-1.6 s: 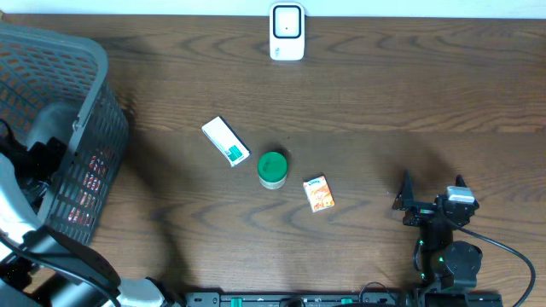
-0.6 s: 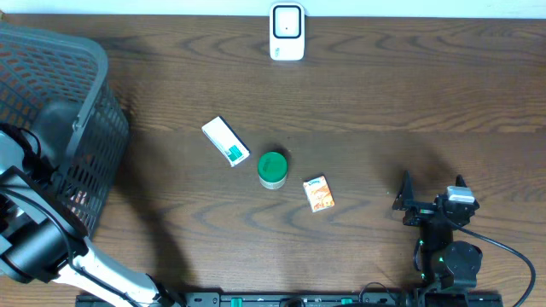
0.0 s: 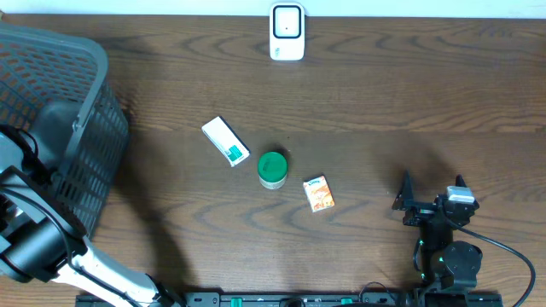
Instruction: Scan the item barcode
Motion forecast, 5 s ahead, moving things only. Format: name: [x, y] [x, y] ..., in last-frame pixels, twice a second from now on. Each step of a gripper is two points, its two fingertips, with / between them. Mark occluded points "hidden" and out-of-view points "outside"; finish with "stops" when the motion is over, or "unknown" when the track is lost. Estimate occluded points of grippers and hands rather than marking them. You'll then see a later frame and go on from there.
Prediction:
red-orange candy bar: hidden hidden [75, 116] [234, 126] [293, 158] [327, 176] [328, 179] [338, 185] [351, 189] stops
robot's left gripper: [63, 217]/[70, 211] [9, 181]/[11, 179] [88, 113]/[90, 112] [245, 135]/[247, 135] [299, 166]/[300, 167] [332, 186]/[332, 186] [332, 189]/[333, 189] [330, 188]/[338, 185] [337, 165]/[349, 170] [242, 87]/[282, 103] [84, 6]/[148, 17]
robot's right gripper: [408, 171]/[454, 175] [408, 171]/[454, 175] [408, 171]/[454, 175] [408, 171]/[454, 175] [408, 171]/[454, 175] [408, 171]/[454, 175] [408, 171]/[454, 175] [408, 171]/[454, 175] [408, 171]/[454, 175] [410, 170]/[456, 175] [392, 174]/[438, 169]

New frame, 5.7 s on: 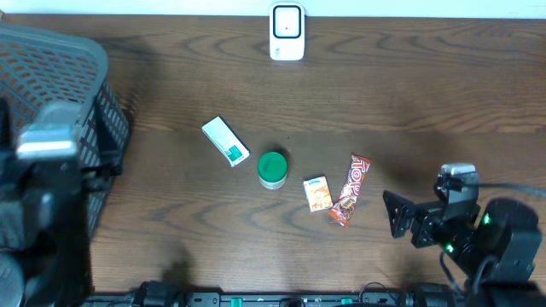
robot's left gripper: [13, 98]/[93, 96] outside/[85, 145] outside/[78, 226] [44, 212]/[124, 213] [51, 211]/[128, 214] [88, 213]/[150, 221] [89, 213]/[151, 222] [119, 246]/[169, 258] [121, 250]/[171, 263] stops
robot's right gripper: [386, 193]/[431, 185] [372, 196]/[413, 171] [373, 194]/[414, 164] [417, 131]/[479, 112] [411, 103]/[473, 82] [358, 170]/[396, 138] [358, 82]/[411, 62] [332, 184]/[374, 165] [330, 206]/[374, 201] [328, 217]/[371, 209] [333, 223]/[373, 211]

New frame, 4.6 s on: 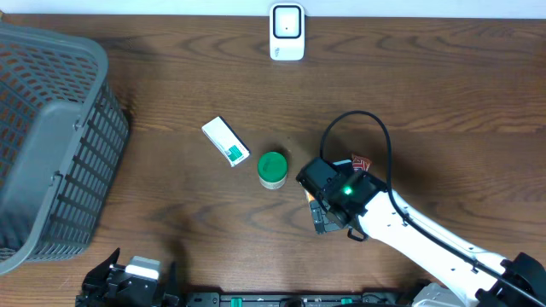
red-orange candy bar: [351, 189] [351, 189] [351, 189] [350, 188] [350, 187] [342, 190] [321, 186] [328, 179] [339, 178] stops
robot's left gripper: [121, 250]/[171, 263] [121, 250]/[171, 263] [121, 250]/[171, 263] [121, 250]/[171, 263] [111, 214]/[169, 231] [121, 221]/[175, 239] [125, 226]/[177, 244] [133, 239]/[182, 258] [138, 248]/[185, 267] stops
robot's right gripper: [328, 218]/[370, 209] [331, 220]/[370, 207] [331, 217]/[368, 199] [339, 213]/[350, 206] [348, 210]/[348, 210] [337, 214]/[337, 214] [322, 201]/[322, 201] [343, 190]/[343, 190] [367, 190]/[380, 193] [353, 172]/[381, 170] [339, 182]/[360, 173]

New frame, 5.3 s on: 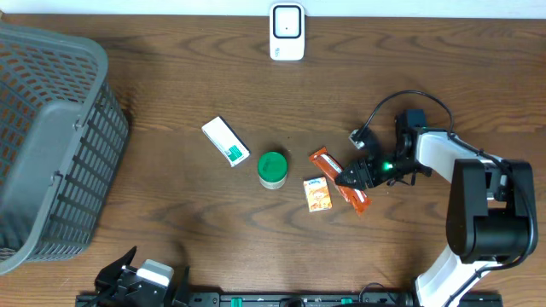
red-orange candy bar: [340, 180] [338, 183] [347, 175] [340, 191] [340, 191] [340, 191] [340, 193] [341, 193] [345, 181] [337, 156] [332, 128]
robot's right gripper: [338, 183]/[347, 179] [343, 195]/[348, 194] [351, 195]/[351, 195] [357, 169]/[357, 169] [342, 195]/[365, 187] [340, 204]/[359, 200] [337, 201]/[349, 199] [343, 208]/[343, 208] [349, 188]/[349, 188] [339, 195]/[339, 195] [332, 135]/[332, 135]

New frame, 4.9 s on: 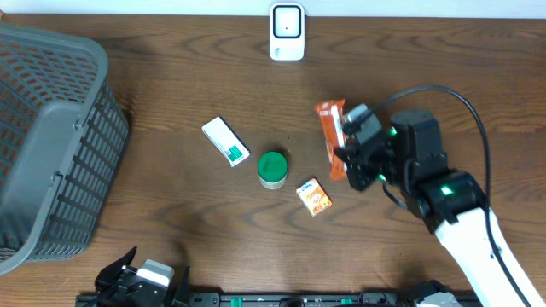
red-orange candy bar: [334, 139] [333, 49] [326, 45] [319, 42] [319, 42] [322, 47] [430, 83] [518, 163] [522, 182] stops
robot's right gripper: [336, 148]/[336, 148] [340, 63]/[340, 63] [328, 19]/[328, 19] [327, 42]/[327, 42] [326, 42]/[326, 42] [335, 45]/[335, 45] [438, 88]/[438, 88] [509, 161]/[509, 161] [503, 134]/[538, 162] [398, 98]/[438, 114] [326, 156]/[368, 151]

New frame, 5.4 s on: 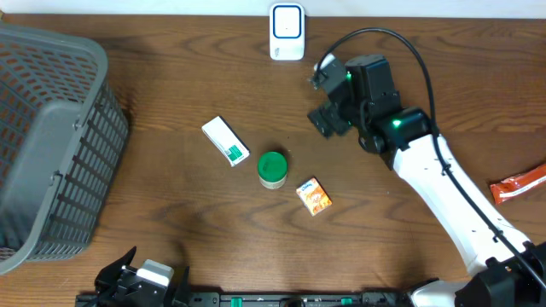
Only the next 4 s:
small orange tissue pack: [314, 196] [314, 196] [314, 196] [314, 196] [313, 195] [316, 175] [321, 155] stops
robot's right gripper: [311, 105]/[345, 74] [306, 147]/[314, 103] [326, 201]/[314, 164] [325, 217]/[306, 185] [320, 209]/[310, 188] [317, 177]/[328, 152] [322, 168]/[348, 159] [346, 123]/[346, 123] [329, 129]/[329, 129]

